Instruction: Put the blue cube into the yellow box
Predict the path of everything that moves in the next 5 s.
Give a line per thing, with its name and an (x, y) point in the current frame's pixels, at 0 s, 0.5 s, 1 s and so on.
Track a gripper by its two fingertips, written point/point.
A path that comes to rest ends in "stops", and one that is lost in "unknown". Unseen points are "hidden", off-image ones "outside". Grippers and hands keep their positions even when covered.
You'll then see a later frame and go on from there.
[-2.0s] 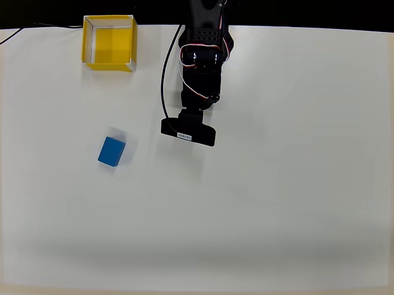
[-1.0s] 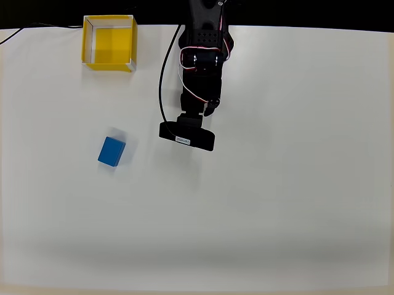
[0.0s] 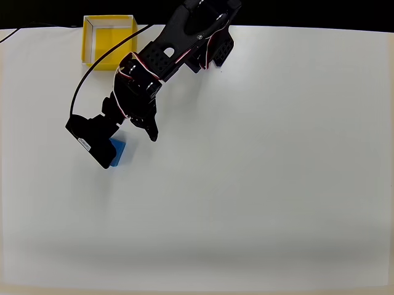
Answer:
blue cube: (112, 151) (112, 151) (112, 151) (112, 151) (112, 151) (111, 152) (110, 151) (109, 151) (92, 153) (63, 118) (66, 48)
gripper: (123, 122)/(151, 141) (92, 126)/(120, 148) (86, 135)/(111, 158) (92, 140)/(117, 162) (96, 144)/(120, 165) (97, 146)/(116, 162) (102, 146)/(117, 159) (105, 144)/(117, 153) (89, 153)/(102, 163) (54, 107)/(63, 123) (69, 35)/(71, 53)

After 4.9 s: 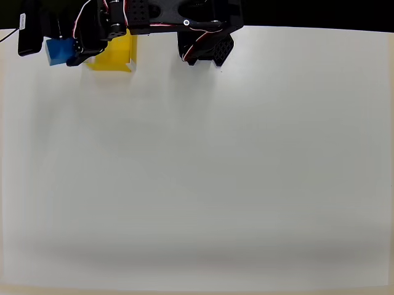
blue cube: (62, 51) (86, 34) (102, 41) (106, 39) (112, 42) (114, 45) (113, 48) stops
gripper: (64, 44)/(67, 62) (89, 28)/(89, 45) (105, 35)/(105, 51) (110, 33)/(109, 50) (117, 36)/(116, 52) (117, 37)/(116, 58) (114, 23)/(113, 32) (101, 50)/(101, 50) (157, 138)/(157, 138) (196, 133)/(196, 133) (200, 111)/(200, 111)

